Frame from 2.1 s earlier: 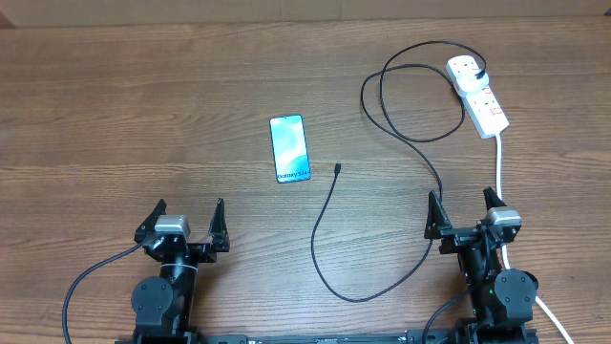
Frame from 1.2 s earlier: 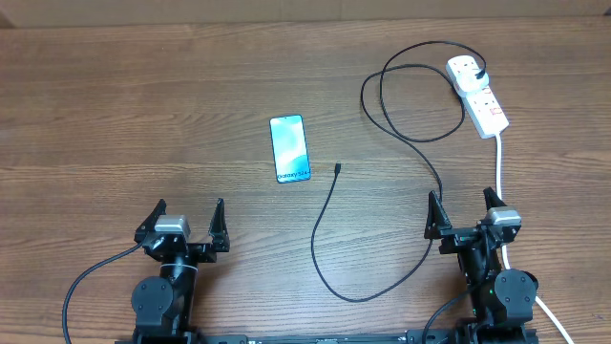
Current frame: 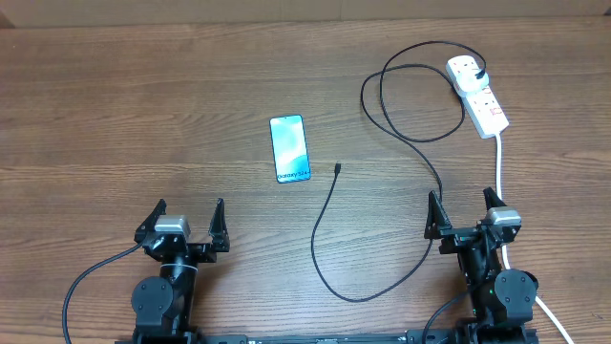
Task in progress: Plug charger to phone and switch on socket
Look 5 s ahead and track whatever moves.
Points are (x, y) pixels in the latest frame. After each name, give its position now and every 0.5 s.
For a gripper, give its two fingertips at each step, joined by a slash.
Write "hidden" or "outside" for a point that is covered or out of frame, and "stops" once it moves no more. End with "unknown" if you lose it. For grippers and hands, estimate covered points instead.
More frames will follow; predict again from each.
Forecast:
robot's left gripper: (166, 202)/(216, 202) (187, 198)/(232, 203) (146, 185)/(189, 206) (158, 132)/(217, 133) (203, 123)/(263, 114) (247, 128)/(298, 120) (263, 145)/(310, 137) (269, 134)/(318, 127) (263, 138)/(308, 128) stops

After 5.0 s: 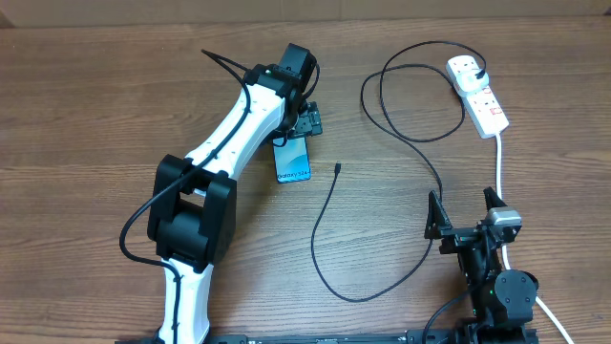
robot's left gripper: (266, 138)/(308, 129) (268, 143)/(309, 134) (270, 150)/(310, 144) (269, 151)/(309, 145) (269, 152)/(310, 145) (269, 153)/(309, 147) (269, 153)/(309, 147) (270, 153)/(308, 147) (273, 153)/(305, 148) stops

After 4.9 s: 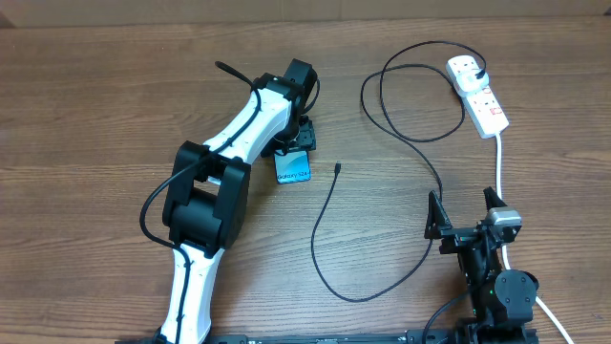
blue-screened smartphone: (290, 150) (295, 152) (305, 147) (311, 134) (309, 118) (308, 103) (307, 97) (308, 98) (308, 98) (310, 102) (311, 105)
robot's left gripper: (275, 154)/(304, 149) (277, 158)/(307, 153) (291, 152)/(319, 142) (309, 135)/(326, 111) (309, 113)/(313, 81) (306, 111)/(308, 76) (306, 111)/(308, 76) (306, 112)/(308, 77) (305, 113)/(308, 78) (304, 115)/(309, 81) (316, 122)/(322, 88)
robot's right gripper: (434, 193)/(485, 189) (434, 193)/(485, 189) (434, 193)/(485, 189) (434, 193)/(485, 189) (434, 193)/(485, 189) (435, 193)/(485, 189) (386, 272)/(420, 216) (387, 218)/(402, 169) (327, 180)/(323, 151) (324, 124)/(373, 119) (311, 117)/(360, 120)

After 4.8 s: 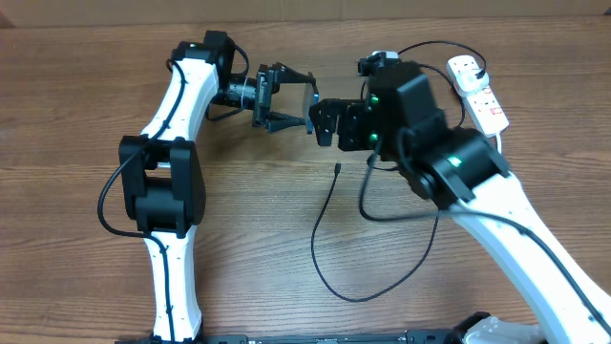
robot's left gripper: (309, 118)/(314, 84) (315, 126)/(323, 93) (315, 128)/(325, 95) (314, 130)/(324, 97) (315, 131)/(325, 99) (315, 131)/(325, 98) (315, 131)/(325, 98) (316, 132)/(327, 99) (316, 132)/(327, 98) (316, 131)/(328, 92) (281, 117)/(288, 77)
robot's right gripper: (316, 113)/(366, 112) (305, 121)/(352, 124) (309, 119)/(348, 125) (309, 118)/(344, 124) (312, 119)/(338, 123) (317, 119)/(335, 122) (319, 119)/(332, 121) (322, 119)/(330, 121) (327, 121)/(329, 121) (331, 121)/(331, 121) (368, 109)/(368, 109)

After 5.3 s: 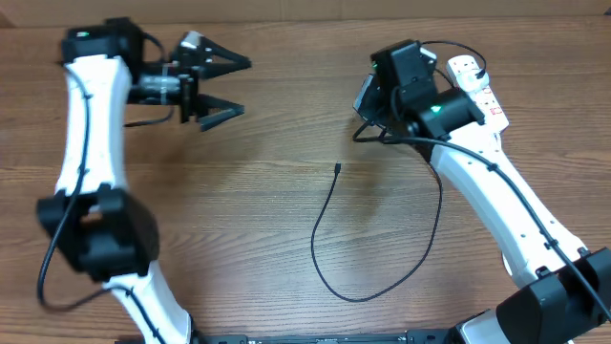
blue-screened smartphone: (374, 101) (354, 98) (332, 94) (307, 94) (291, 96) (288, 96) (288, 95) (287, 94) (285, 95) stops
robot's left gripper: (242, 107)/(247, 67) (175, 136)/(211, 116) (153, 185)/(194, 150) (213, 145)/(223, 97) (273, 121)/(281, 76) (289, 116)/(295, 73) (287, 110)/(291, 70) (284, 104)/(287, 69) (284, 101)/(287, 72) stops
robot's right gripper: (380, 102)/(380, 102) (371, 104)/(371, 104) (342, 94)/(342, 94) (326, 96)/(326, 96) (316, 99)/(316, 99) (309, 99)/(309, 99) (309, 99)/(309, 100) (308, 97)/(308, 97) (307, 97)/(307, 97) (302, 100)/(302, 101) (302, 99)/(302, 101)

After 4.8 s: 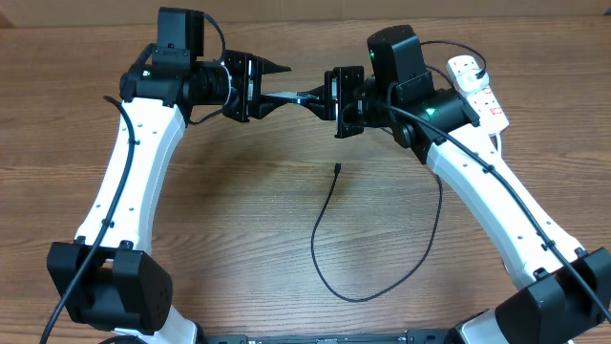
blue-screened smartphone: (282, 97) (283, 91) (289, 90) (261, 110) (250, 130) (256, 140) (261, 141) (262, 139) stops
robot's left gripper: (284, 99)/(286, 74) (284, 92)/(285, 83) (283, 88)/(283, 87) (256, 103)/(256, 103) (252, 136)/(252, 136) (252, 140)/(253, 140) (265, 138)/(266, 138) stops
robot's right gripper: (302, 100)/(302, 101) (302, 97)/(302, 100) (299, 79)/(303, 114) (335, 121)/(374, 151) (345, 149)/(390, 163) (340, 147)/(377, 158) (342, 163)/(360, 169) (337, 169)/(351, 173) (331, 173)/(343, 176) stops

